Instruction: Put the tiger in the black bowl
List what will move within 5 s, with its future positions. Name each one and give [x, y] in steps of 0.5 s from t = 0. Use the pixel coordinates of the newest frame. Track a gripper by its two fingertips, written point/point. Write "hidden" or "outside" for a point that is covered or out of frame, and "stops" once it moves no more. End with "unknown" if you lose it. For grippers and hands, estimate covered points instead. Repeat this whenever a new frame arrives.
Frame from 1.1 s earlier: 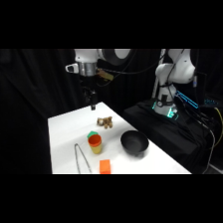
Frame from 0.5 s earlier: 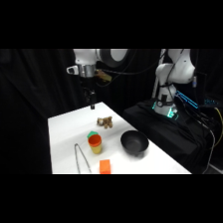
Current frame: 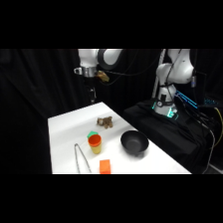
plush tiger toy: [105, 122] [105, 122] [105, 122] [105, 122] [105, 122] [104, 121] [105, 116] [109, 113] [118, 114] [128, 120] [137, 127]
black robot gripper: [93, 103]/[90, 98] [97, 110]/[96, 104] [101, 119]/[100, 112] [103, 124]/[103, 118] [104, 125]/[104, 120] [104, 123]/[104, 121] [105, 118]/[105, 116] [109, 115]/[108, 112] [119, 116]/[117, 114] [129, 122]/[126, 119] [139, 129]/[135, 125]

